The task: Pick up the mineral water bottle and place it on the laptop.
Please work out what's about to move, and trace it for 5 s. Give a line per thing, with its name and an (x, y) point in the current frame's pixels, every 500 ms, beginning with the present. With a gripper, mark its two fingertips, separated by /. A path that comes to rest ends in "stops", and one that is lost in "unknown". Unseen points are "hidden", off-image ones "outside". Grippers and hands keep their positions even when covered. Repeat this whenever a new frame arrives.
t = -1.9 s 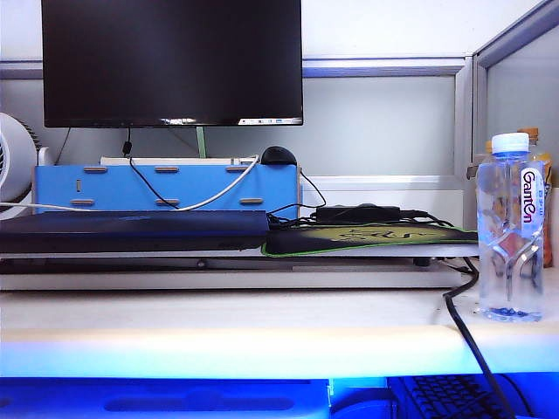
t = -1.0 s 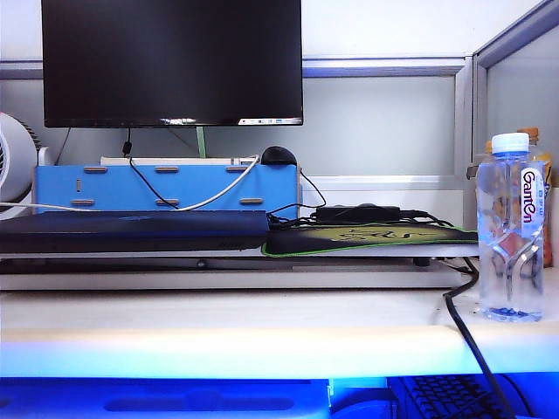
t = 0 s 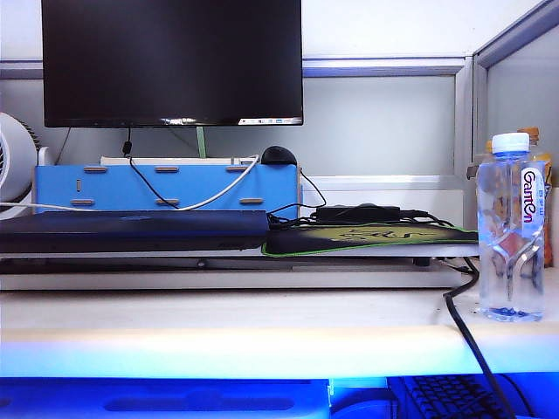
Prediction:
clear mineral water bottle: (511, 229) (511, 229) (511, 229) (511, 229) (511, 229) (511, 229) (511, 229) (511, 229) (508, 228) (499, 228) (497, 228)
robot's right gripper: outside outside outside outside outside outside (504, 187)/outside (502, 201)/outside (475, 221)/(543, 215) (458, 211)/(524, 204) (468, 217)/(515, 211)

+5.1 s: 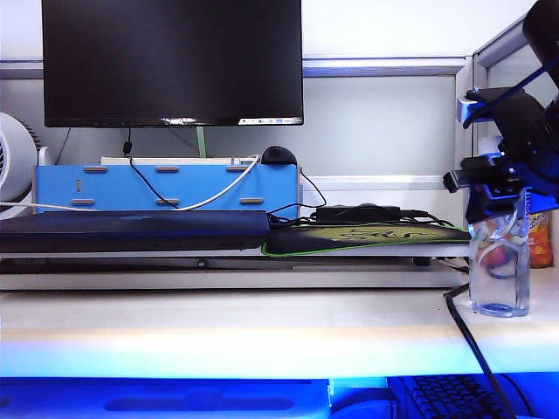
clear mineral water bottle: (498, 228) (484, 156) (404, 2) (308, 6) (243, 51) (194, 83) (180, 113) (173, 138) (174, 145) (174, 147) (177, 133)
robot's right gripper: (477, 216)/(506, 212) (467, 145)/(493, 142) outside outside (220, 33)/(239, 44) (178, 74)/(199, 78) (175, 110)/(196, 111) (153, 137)/(175, 138) (156, 144)/(178, 144) (151, 144)/(186, 143) (148, 121)/(187, 122)

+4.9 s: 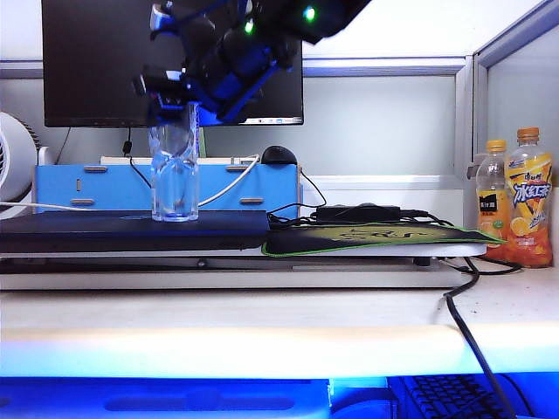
clear mineral water bottle: (174, 148) (184, 109) (186, 138) (187, 149) (189, 150) stops
robot's right gripper: (147, 124)/(186, 125) (164, 7)/(204, 14) (155, 102)/(193, 103) (153, 124)/(190, 124) (143, 138)/(197, 137) (148, 66)/(202, 70) outside outside outside outside outside

